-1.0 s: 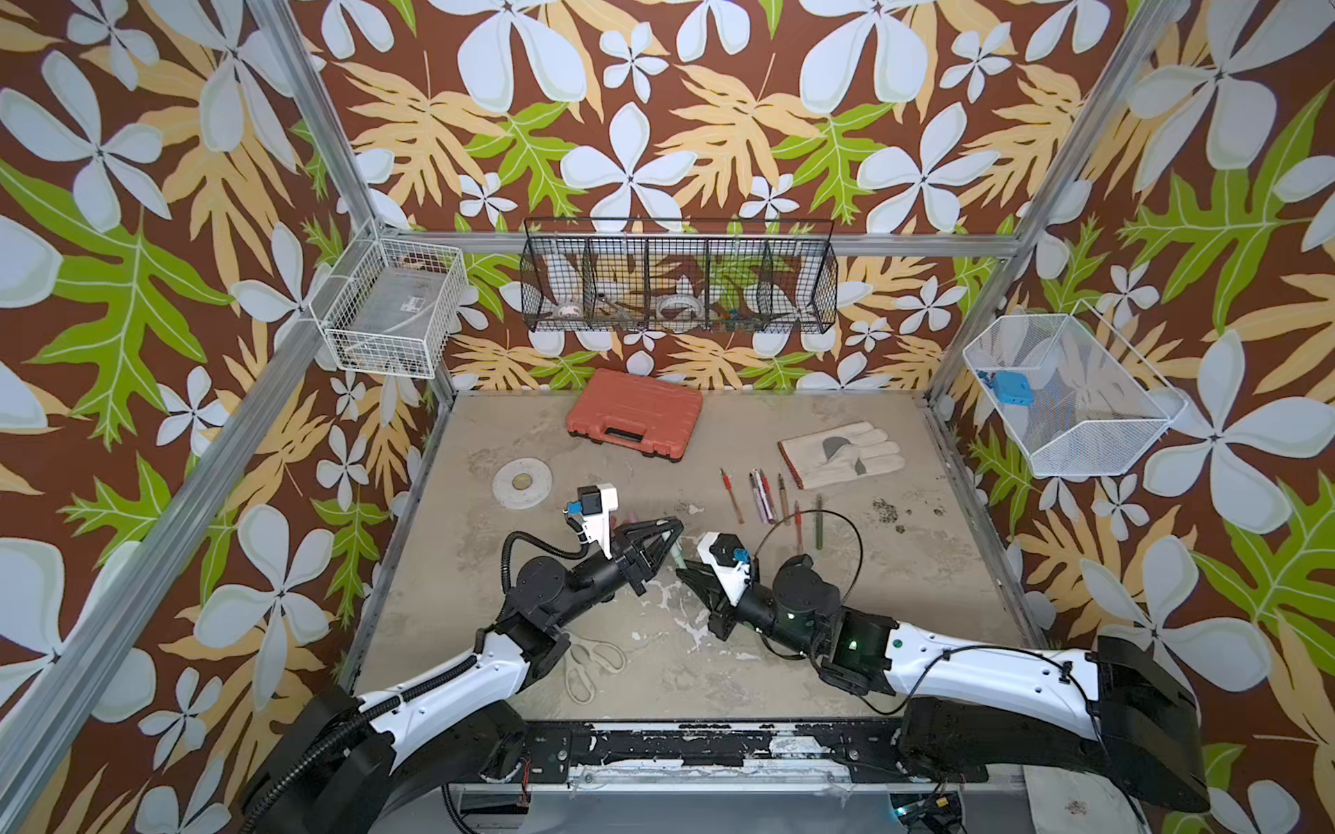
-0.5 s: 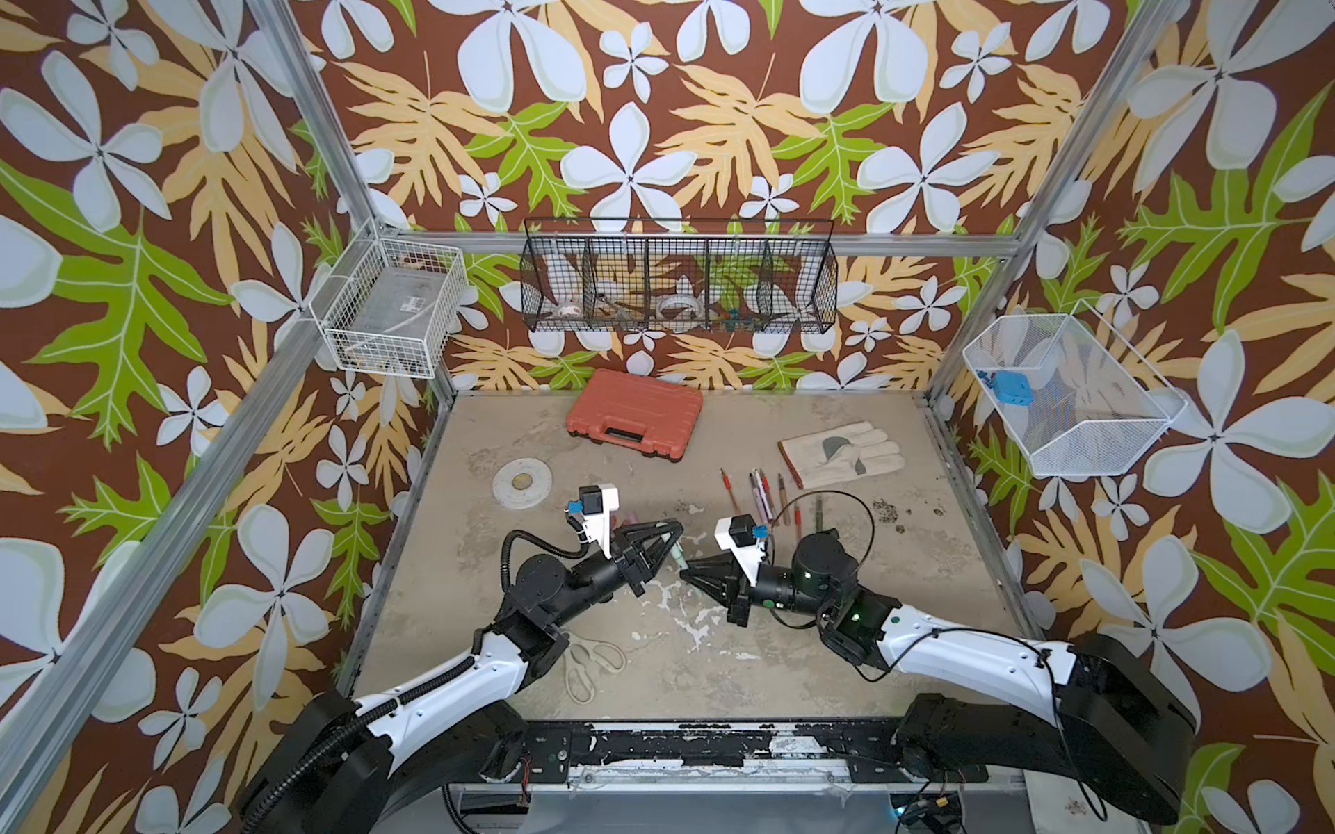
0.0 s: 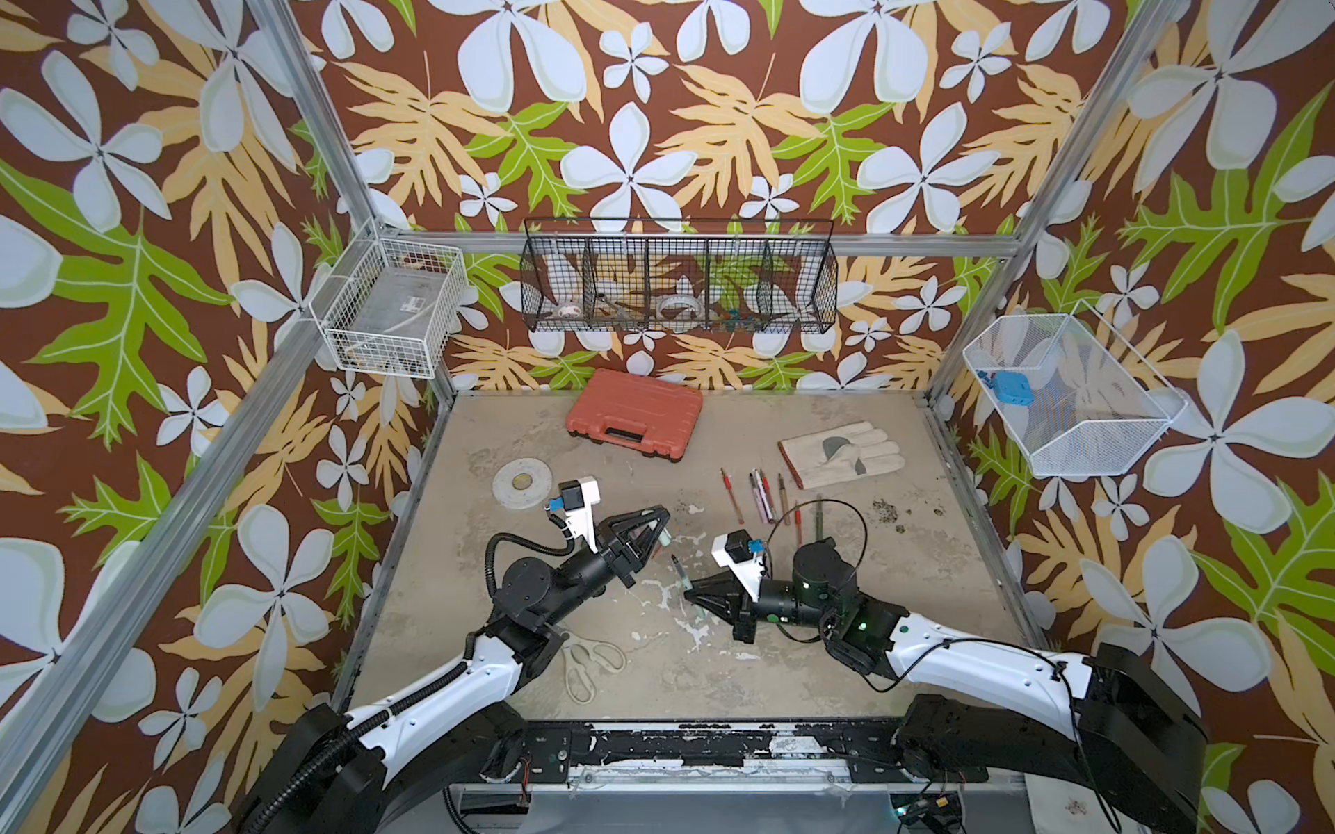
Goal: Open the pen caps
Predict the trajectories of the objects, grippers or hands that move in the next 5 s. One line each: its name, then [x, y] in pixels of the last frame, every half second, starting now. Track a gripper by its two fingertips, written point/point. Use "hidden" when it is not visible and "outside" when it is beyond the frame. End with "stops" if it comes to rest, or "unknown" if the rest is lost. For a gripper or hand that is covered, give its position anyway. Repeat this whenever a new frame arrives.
light green pen body: [686, 584] [709, 565] [779, 529] [822, 517] [840, 519] [841, 530] hidden [837, 534] stops
robot's left gripper: [663, 509]/[666, 512] [655, 498]/[659, 499] [677, 512]/[683, 512] [681, 531]/[687, 530] [677, 536]/[683, 535] [663, 530]/[669, 530] [650, 533]/[671, 533] [639, 515]/[665, 514] [542, 491]/[600, 488] [493, 526]/[550, 517] [493, 526]/[548, 518]
robot's right gripper: [685, 594]/[686, 593] [709, 576]/[710, 574] [768, 524]/[770, 524] [819, 521]/[821, 521] [833, 526]/[835, 527] [847, 534]/[849, 534] [836, 535]/[838, 536] [830, 530]/[849, 536] [861, 490]/[912, 507] [855, 507]/[910, 513] [854, 507]/[906, 511]

